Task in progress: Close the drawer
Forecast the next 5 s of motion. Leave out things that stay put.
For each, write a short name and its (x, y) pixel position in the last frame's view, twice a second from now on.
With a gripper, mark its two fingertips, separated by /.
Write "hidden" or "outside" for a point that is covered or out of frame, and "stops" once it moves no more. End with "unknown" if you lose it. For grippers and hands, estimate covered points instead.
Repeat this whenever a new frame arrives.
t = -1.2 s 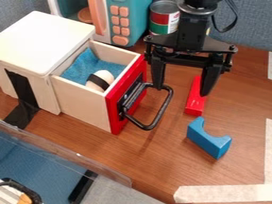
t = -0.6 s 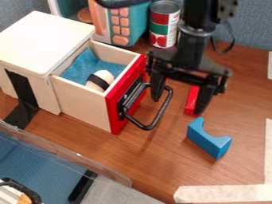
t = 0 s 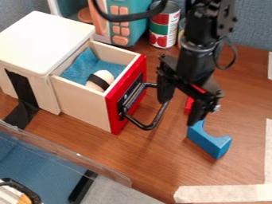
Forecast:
wooden drawer with red front: (102, 84) (102, 84) (101, 84) (101, 84) (90, 80) (76, 75) (63, 70) (56, 68) (53, 66) stops
black robot gripper: (163, 103)/(191, 125) (169, 101)/(179, 127) (173, 103)/(176, 130) (176, 105)/(172, 133) (163, 104)/(157, 132) (146, 102)/(139, 130) (128, 100)/(122, 129) (119, 100)/(113, 129) (116, 102)/(110, 130) (139, 106)/(140, 133) (133, 109)/(147, 134)

